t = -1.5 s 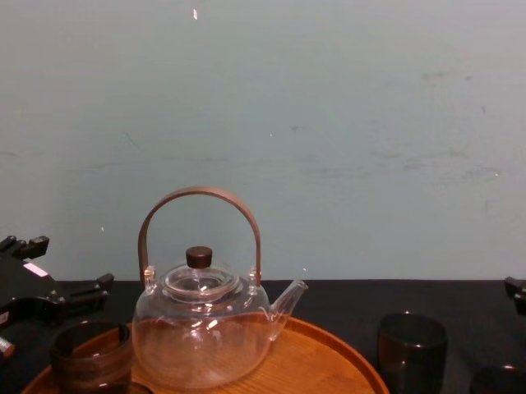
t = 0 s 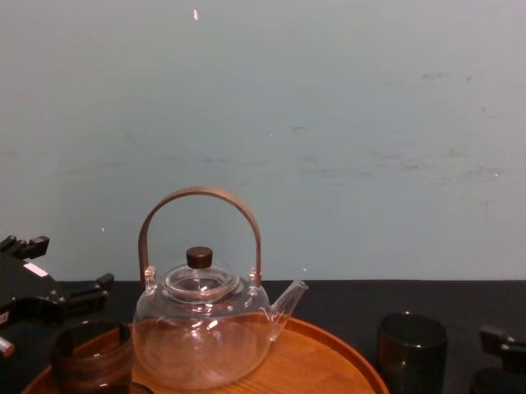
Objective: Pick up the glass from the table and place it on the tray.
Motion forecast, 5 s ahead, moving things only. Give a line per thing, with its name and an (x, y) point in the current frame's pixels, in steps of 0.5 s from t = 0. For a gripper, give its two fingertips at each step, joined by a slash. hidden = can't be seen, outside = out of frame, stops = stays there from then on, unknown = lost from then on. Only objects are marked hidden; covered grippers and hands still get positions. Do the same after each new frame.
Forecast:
dark tinted glass: (500, 385) (500, 385) (500, 385) (500, 385) (500, 385) (500, 385) (500, 385) (497, 384) (495, 383) (493, 382) (490, 377)
right gripper: (524, 310)/(484, 338) (524, 333)/(491, 363) (524, 355)/(507, 385) outside outside outside outside outside outside (511, 389)/(463, 392) (504, 380)/(455, 392)

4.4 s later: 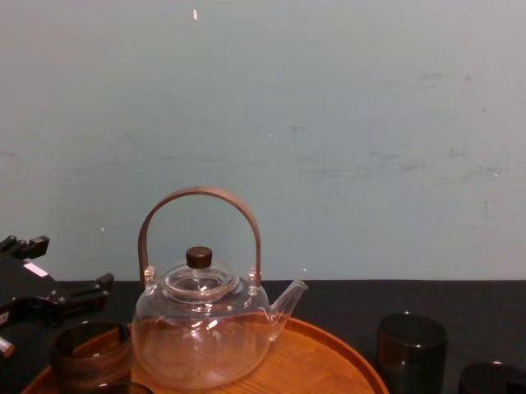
dark tinted glass: (493, 382) (492, 380) (472, 367) (408, 363) (349, 365) (300, 369) (286, 375) (272, 381) (261, 386) stops
right gripper: (510, 389)/(463, 392) (508, 385)/(459, 392) (480, 360)/(428, 392) (415, 348)/(364, 385) (358, 354)/(306, 390) (311, 361)/(258, 392) (298, 372)/(247, 392) (285, 383)/(236, 392) (276, 388)/(227, 392) (282, 368)/(230, 391) (289, 348)/(233, 389)

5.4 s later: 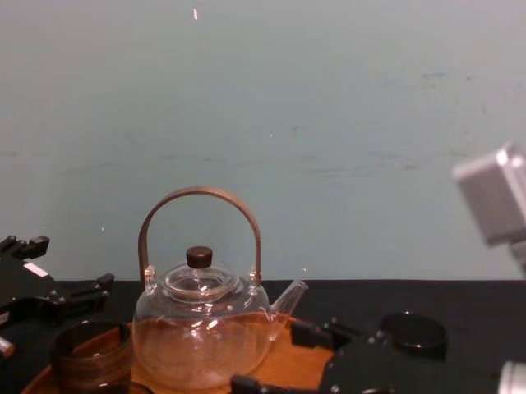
right gripper: (294, 332)/(235, 387) (379, 332)/(322, 378) (463, 332)/(408, 370) (507, 332)/(453, 363) (486, 330)/(432, 357) (465, 329)/(412, 353) (441, 328)/(394, 353) (430, 332)/(385, 355) stops

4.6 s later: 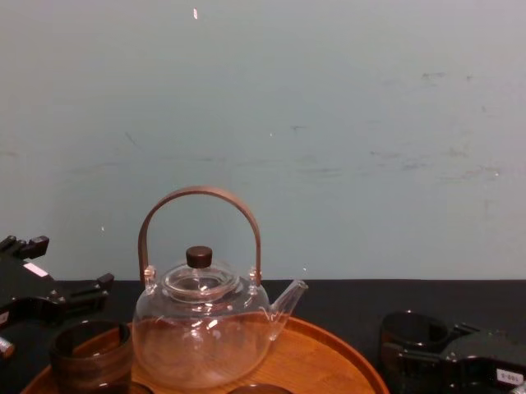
dark tinted glass: (413, 354) (414, 353) (413, 335) (404, 317) (382, 318) (360, 321) (344, 335) (328, 348) (321, 358) (322, 361) (323, 364)
right gripper: (430, 332)/(387, 355) (431, 332)/(387, 354) (430, 311)/(385, 334) (422, 291)/(376, 316) (399, 290)/(354, 318) (377, 292)/(333, 323) (362, 307)/(317, 340) (346, 322)/(301, 357) (338, 334)/(294, 370) (339, 336)/(295, 372) (343, 330)/(295, 369)

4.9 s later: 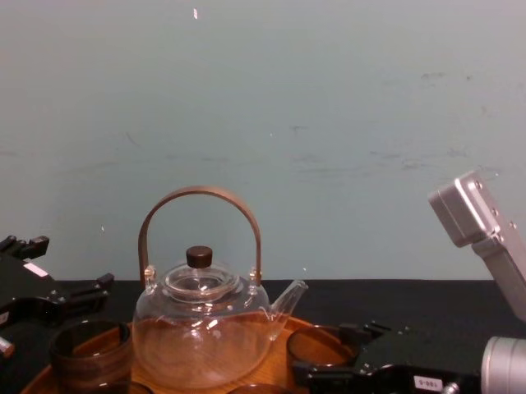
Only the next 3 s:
right gripper: (342, 333)/(294, 372) (347, 318)/(299, 358) (371, 264)/(321, 299) (464, 246)/(414, 273) (516, 252)/(494, 277) (524, 253)/(510, 279) (524, 253)/(509, 278)

